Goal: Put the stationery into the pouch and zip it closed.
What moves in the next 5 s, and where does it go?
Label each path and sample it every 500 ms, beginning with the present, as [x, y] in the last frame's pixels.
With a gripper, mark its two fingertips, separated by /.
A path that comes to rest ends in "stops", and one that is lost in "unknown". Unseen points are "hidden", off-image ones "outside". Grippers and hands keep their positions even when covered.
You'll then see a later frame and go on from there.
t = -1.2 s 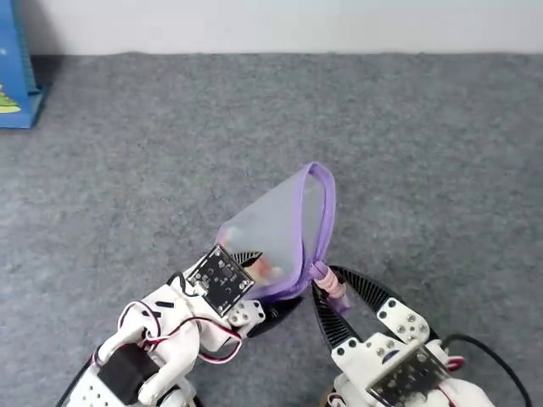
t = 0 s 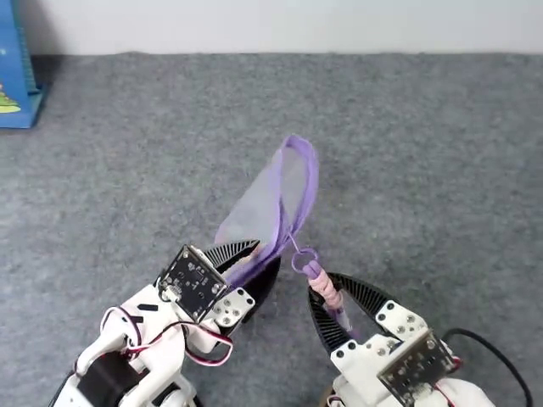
translucent purple-trimmed zip pouch: [268, 215] [270, 219] [265, 222] [285, 238] [305, 254] [295, 265] [283, 280] [283, 282] stops
orange-capped pen: hidden [230, 246] [222, 249] [251, 242] [280, 235] [271, 245] [259, 254] [263, 255] [267, 257] stops
cream pen: hidden hidden hidden hidden [278, 248] [268, 256] [256, 265] [260, 265] [264, 266] stops
green and white glue stick: hidden hidden hidden hidden [254, 274] [241, 276] [227, 281] [230, 282] stops
white-capped pen: hidden hidden hidden hidden [277, 237] [265, 242] [253, 255] [254, 260] [256, 265] stops
left gripper: [260, 241]/[281, 256] [254, 242]/[264, 249] [242, 248]/[250, 255] [232, 248]/[238, 254] [221, 249]/[227, 252] [215, 246]/[235, 256] [189, 225]/[246, 242] [171, 236]/[218, 247] [153, 248]/[189, 252] [141, 257]/[171, 258] [128, 274]/[151, 274]
right gripper: [310, 287]/[327, 273] [321, 267]/[339, 256] [348, 211]/[370, 203] [377, 206]/[398, 201] [406, 202]/[426, 198] [396, 220]/[444, 219] [379, 257]/[435, 256] [381, 269]/[432, 269] [383, 280]/[430, 282] [388, 286]/[431, 289] [408, 290]/[443, 299]

